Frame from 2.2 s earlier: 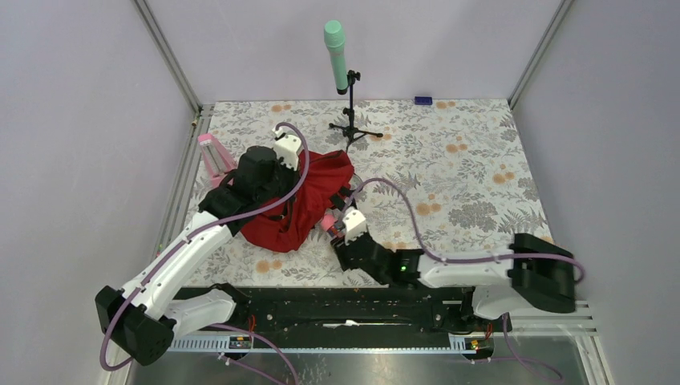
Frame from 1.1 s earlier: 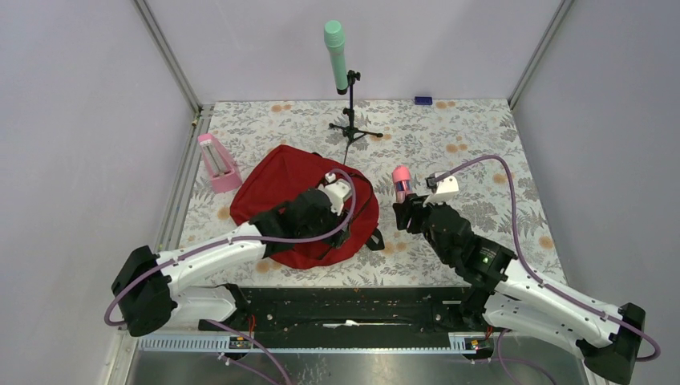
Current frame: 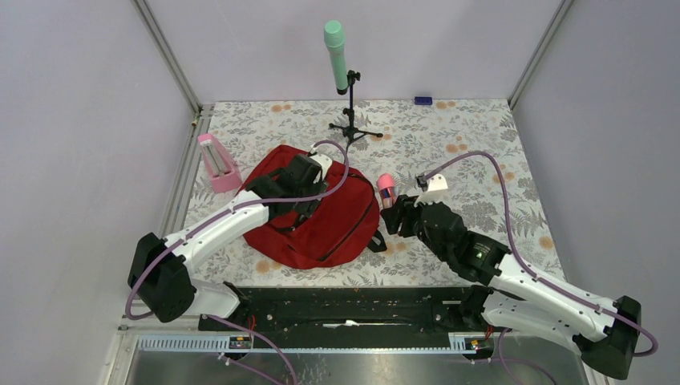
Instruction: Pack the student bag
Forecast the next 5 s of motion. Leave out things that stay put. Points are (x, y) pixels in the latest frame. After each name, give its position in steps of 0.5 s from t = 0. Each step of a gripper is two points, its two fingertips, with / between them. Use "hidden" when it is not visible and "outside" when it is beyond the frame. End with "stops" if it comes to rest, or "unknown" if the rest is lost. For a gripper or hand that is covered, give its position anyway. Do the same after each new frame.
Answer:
pen tube with pink cap: (388, 195) (355, 202) hidden hidden hidden hidden hidden hidden hidden hidden hidden
robot's left gripper: (295, 196)/(309, 204) (300, 197)/(300, 197) (296, 194)/(296, 194) (296, 193)/(296, 193) (292, 190)/(292, 190) (291, 188)/(291, 188) (291, 189)/(291, 189) (296, 191)/(296, 192) (288, 189)/(318, 195) (262, 205)/(288, 197) (259, 211)/(280, 198)
robot's right gripper: (382, 211)/(398, 208) (352, 218)/(367, 213) (325, 222)/(339, 217) (305, 204)/(319, 200) (289, 191)/(301, 185) (286, 187)/(297, 180) (287, 190)/(303, 178) (308, 198)/(326, 183) (331, 213)/(346, 193) (298, 245)/(301, 220) (283, 241)/(282, 222)

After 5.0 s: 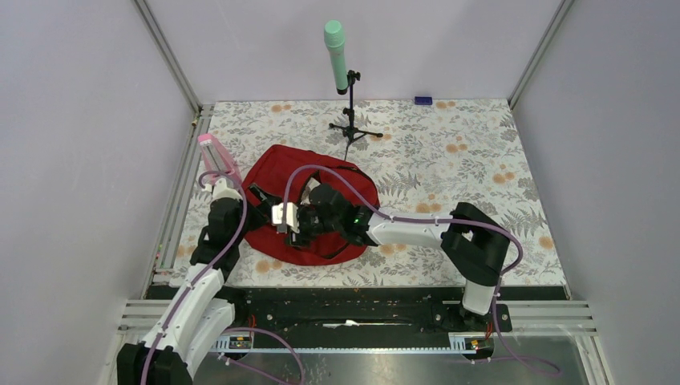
robot's left gripper: (259, 211)/(280, 198) (260, 211)/(280, 198) (260, 211)/(280, 198) (259, 214)/(279, 201) (265, 219)/(279, 209) (264, 218)/(278, 209) (264, 218)/(276, 210) (262, 220)/(274, 212) (260, 227)/(273, 218) (264, 234)/(277, 224) (271, 234)/(275, 230)
robot's right gripper: (283, 241)/(282, 222) (291, 234)/(290, 220) (290, 223)/(290, 223) (287, 214)/(287, 214) (289, 223)/(295, 209) (275, 222)/(277, 207) (291, 237)/(290, 227) (291, 233)/(291, 224) (291, 232)/(290, 223) (288, 219)/(288, 210) (289, 226)/(289, 217)

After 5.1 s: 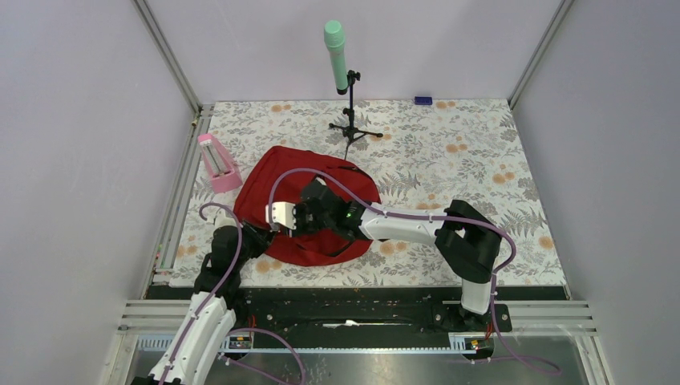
robot's left gripper: (272, 233)/(273, 232) (272, 233)/(272, 233) (272, 233)/(272, 233) (271, 233)/(271, 233) (270, 230)/(270, 230) (268, 225)/(268, 225) (267, 222)/(267, 222) (252, 216)/(267, 209) (291, 214)/(308, 219) (294, 198)/(316, 204) (301, 198)/(308, 199)
robot's right gripper: (290, 227)/(290, 217) (292, 231)/(290, 222) (292, 233)/(290, 220) (295, 215)/(295, 215) (291, 205)/(291, 205) (302, 197)/(302, 197) (304, 192)/(304, 192) stops

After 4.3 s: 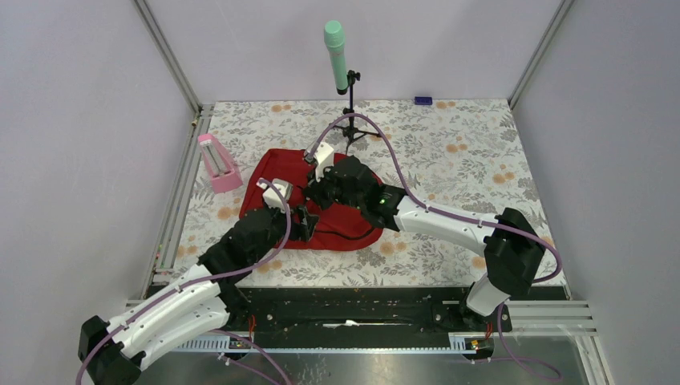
red backpack: (310, 201) (310, 201) (310, 201) (311, 202) (312, 204) (314, 208) (314, 210) (315, 211) (315, 211) (314, 218) (315, 221)
robot's left gripper: (297, 208)/(317, 215) (298, 196)/(311, 199) (305, 200)/(305, 200) (302, 205)/(302, 205) (298, 213)/(298, 213) (293, 223)/(293, 223) (295, 193)/(324, 202) (306, 189)/(319, 194) (314, 192)/(314, 192) (307, 201)/(307, 201) (301, 208)/(301, 208)
robot's right gripper: (303, 191)/(303, 191) (302, 191)/(302, 191) (305, 188)/(305, 188) (308, 186)/(308, 186) (319, 168)/(319, 168) (321, 167)/(321, 167) (319, 174)/(319, 174) (320, 175)/(320, 175) (322, 176)/(322, 176) stops

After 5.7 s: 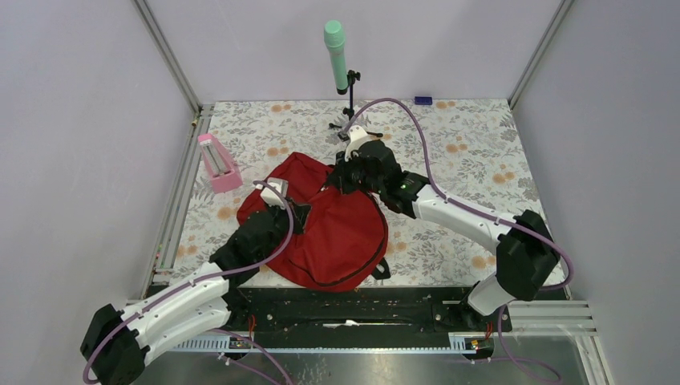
robot's left gripper: (309, 205)/(309, 205) (313, 206)/(319, 208) (313, 199)/(327, 203) (306, 192)/(327, 197) (316, 196)/(320, 197) (320, 202)/(320, 202) (324, 212)/(324, 212) (319, 212)/(319, 212) (311, 211)/(330, 217) (296, 187)/(324, 190) (227, 167)/(260, 161)
robot's right gripper: (329, 176)/(329, 176) (320, 180)/(320, 180) (318, 179)/(318, 179) (317, 176)/(317, 176) (316, 175)/(316, 175) (318, 174)/(318, 174) (324, 172)/(324, 172) (332, 173)/(332, 173) (335, 161)/(347, 157) (368, 151)/(385, 148) (447, 164)/(466, 171)

